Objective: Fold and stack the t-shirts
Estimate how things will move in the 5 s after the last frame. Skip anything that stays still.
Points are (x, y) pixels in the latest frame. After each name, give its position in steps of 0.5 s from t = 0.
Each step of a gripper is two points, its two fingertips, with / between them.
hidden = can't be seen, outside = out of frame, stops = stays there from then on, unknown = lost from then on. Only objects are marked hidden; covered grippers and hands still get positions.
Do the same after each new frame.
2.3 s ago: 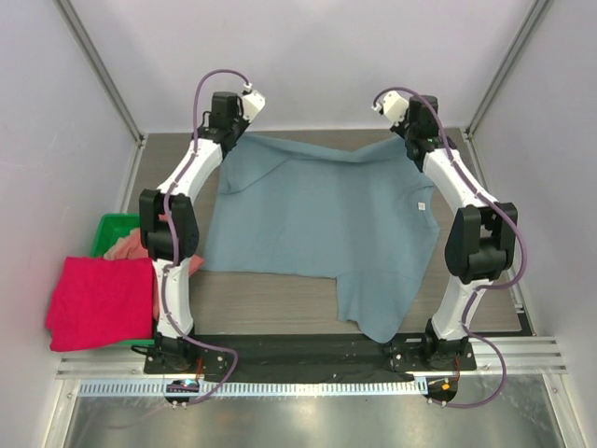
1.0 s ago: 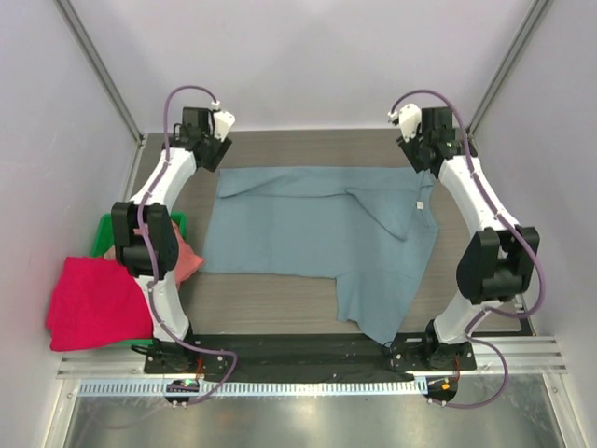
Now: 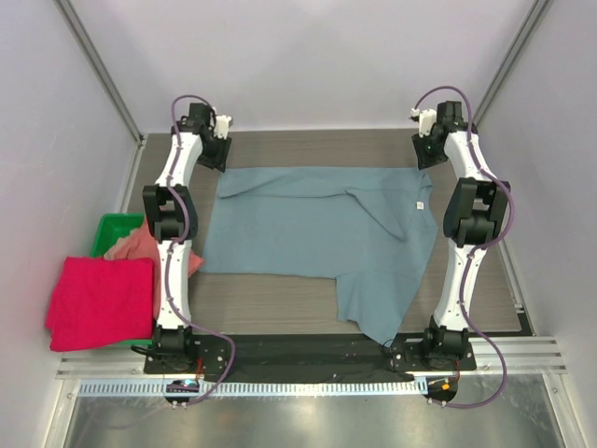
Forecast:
blue-grey t-shirt: (331, 233) (331, 233) (331, 233) (331, 233) (331, 219) (338, 157) (351, 139) (348, 193) (344, 245) (343, 237) (342, 225)
robot's left gripper: (216, 169)/(225, 171) (219, 171)/(227, 172) (218, 170)/(227, 172) (219, 170)/(225, 171) (222, 166)/(222, 166) (200, 92)/(200, 92) (187, 92)/(187, 92) (158, 82)/(158, 82) (229, 171)/(229, 171) (232, 168)/(232, 168) (228, 153)/(236, 155)
robot's right gripper: (420, 168)/(427, 166) (423, 165)/(430, 163) (419, 172)/(426, 170) (418, 170)/(425, 169) (423, 162)/(423, 162) (455, 80)/(455, 80) (494, 74)/(494, 74) (546, 68)/(546, 68) (442, 167)/(442, 167) (431, 151)/(431, 151) (424, 146)/(426, 146)

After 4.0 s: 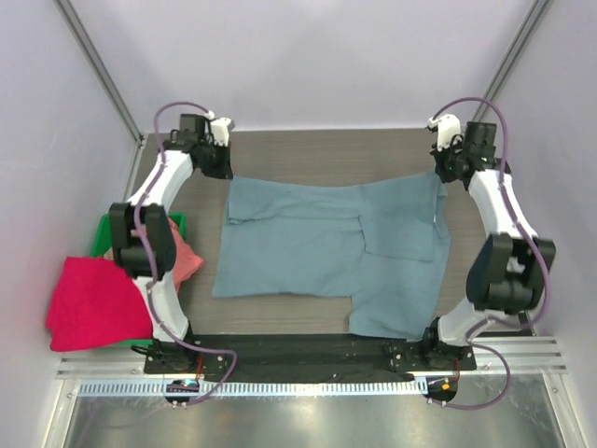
blue-grey t-shirt: (343, 247) (343, 236) (342, 225) (341, 216) (341, 216) (341, 216) (341, 216) (341, 216) (341, 216) (339, 211) (337, 208)
robot's left gripper: (231, 175)/(232, 175) (232, 166)/(232, 166) (226, 151)/(237, 154) (190, 120)/(219, 128) (191, 185)/(218, 195) (191, 199)/(216, 209) (191, 199)/(215, 210) (191, 201)/(215, 212) (193, 205)/(216, 216) (211, 248)/(226, 254) (215, 255)/(227, 259)
robot's right gripper: (440, 170)/(440, 170) (431, 149)/(431, 149) (423, 147)/(427, 145) (446, 131)/(465, 125) (421, 251)/(428, 237) (415, 313)/(411, 297) (413, 320)/(408, 307) (414, 323)/(410, 312) (411, 315)/(411, 314) (421, 249)/(421, 249) (421, 236)/(421, 236)

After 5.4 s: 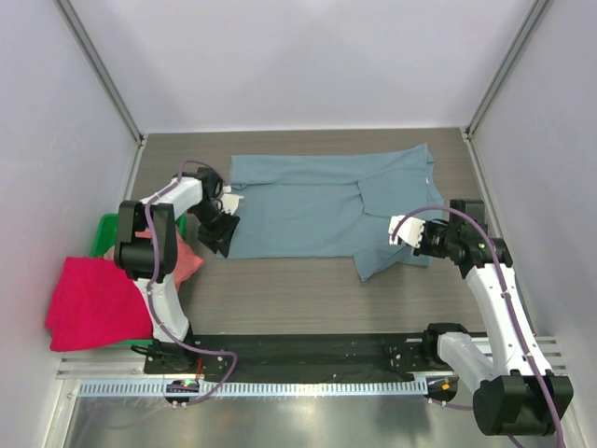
blue-grey t-shirt: (337, 208) (337, 206) (339, 190) (340, 189) stops
robot's left gripper: (218, 252)/(227, 256) (221, 244)/(221, 244) (223, 199)/(223, 199) (231, 187)/(231, 187) (231, 182)/(231, 182) (221, 177)/(233, 182) (238, 188)/(243, 190) (237, 204)/(241, 206) (236, 204)/(240, 206) (236, 204)/(240, 206) (225, 194)/(240, 203)
robot's right gripper: (420, 237)/(420, 237) (426, 226)/(426, 226) (435, 171)/(435, 171) (425, 157)/(425, 157) (419, 133)/(419, 133) (413, 140)/(422, 133) (394, 173)/(402, 166) (386, 193)/(393, 186) (382, 195)/(388, 188) (381, 182)/(382, 181) (352, 155)/(358, 147)

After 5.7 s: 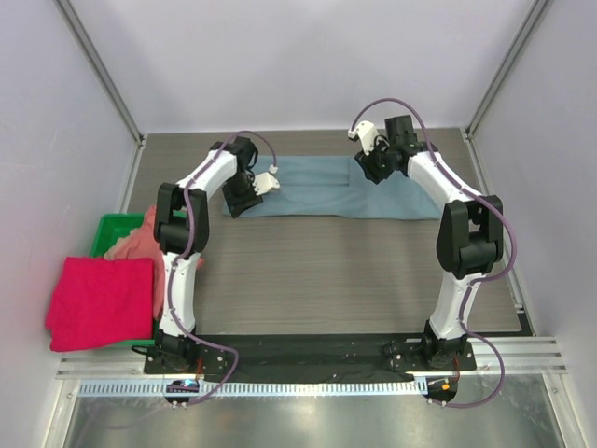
blue-grey t-shirt: (337, 186) (336, 187) (333, 197) (328, 207) (321, 217) (308, 221) (305, 224) (305, 225) (311, 227) (318, 224) (318, 224)
robot's left gripper: (232, 206)/(236, 217) (230, 212)/(230, 216) (227, 241)/(227, 241) (249, 282)/(249, 282) (271, 295)/(271, 295) (303, 293)/(303, 297) (297, 287)/(298, 293) (294, 296)/(296, 301) (319, 301)/(321, 305) (334, 293)/(337, 298) (277, 209)/(295, 219)
robot's right gripper: (367, 177)/(375, 168) (369, 180)/(377, 172) (379, 176)/(388, 170) (393, 189)/(401, 184) (380, 173)/(387, 169) (342, 154)/(349, 148) (352, 143)/(363, 137) (352, 166)/(360, 162) (346, 164)/(355, 159) (340, 160)/(350, 154) (365, 148)/(379, 147)

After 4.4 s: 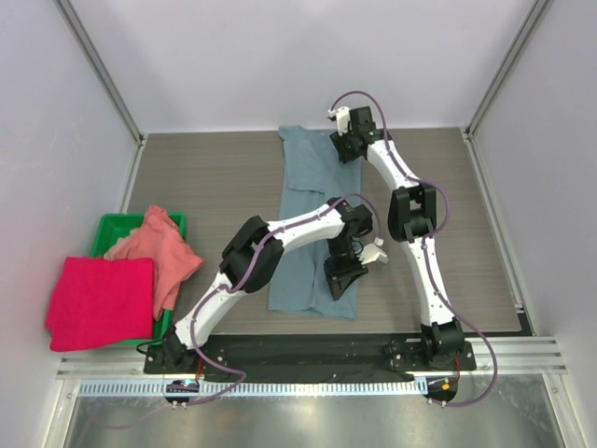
blue-grey t-shirt: (318, 224) (318, 224) (318, 224) (318, 224) (318, 224) (318, 224) (318, 224) (319, 213) (320, 198) (320, 189) (322, 185)
robot's left gripper: (335, 295)/(337, 299) (301, 213)/(317, 232) (252, 277)/(270, 272) (258, 297)/(274, 289) (264, 299)/(275, 292) (266, 304)/(276, 299) (268, 302)/(268, 302) (269, 287)/(269, 287) (282, 192)/(282, 192) (284, 197)/(284, 197) (281, 187)/(286, 186)
robot's right gripper: (339, 159)/(348, 153) (361, 132)/(376, 130) (358, 280)/(370, 286) (352, 303)/(365, 310) (347, 307)/(361, 314) (346, 310)/(356, 316) (355, 313)/(355, 313) (358, 297)/(358, 297) (359, 218)/(359, 218) (355, 196)/(355, 196) (354, 187)/(354, 187)

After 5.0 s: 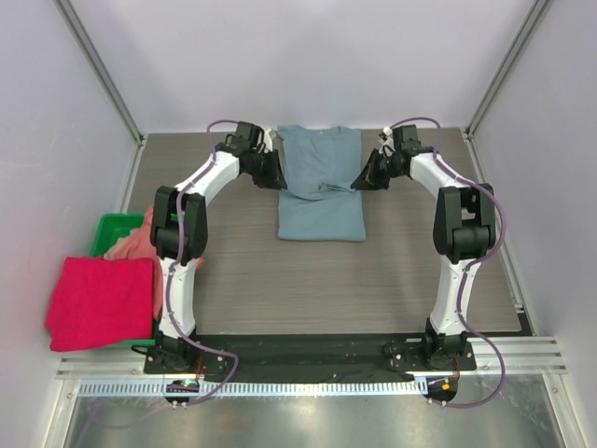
blue-grey t-shirt: (322, 185) (326, 184) (326, 184) (326, 184) (326, 184) (329, 185) (333, 190) (333, 189) (334, 175) stops
robot's left gripper: (282, 188)/(286, 186) (274, 192)/(282, 191) (274, 243)/(288, 232) (292, 240)/(303, 231) (297, 238)/(299, 236) (293, 215)/(293, 214) (289, 232)/(290, 232) (303, 199)/(303, 199) (297, 146)/(307, 145) (290, 148)/(297, 148) (294, 166)/(294, 166)
robot's right gripper: (354, 187)/(354, 187) (364, 179)/(375, 186) (373, 219)/(384, 229) (368, 226)/(377, 237) (369, 234)/(372, 238) (370, 234)/(370, 234) (376, 236)/(376, 236) (377, 199)/(377, 199) (373, 140)/(374, 141) (365, 146)/(374, 154) (369, 160)/(379, 167)

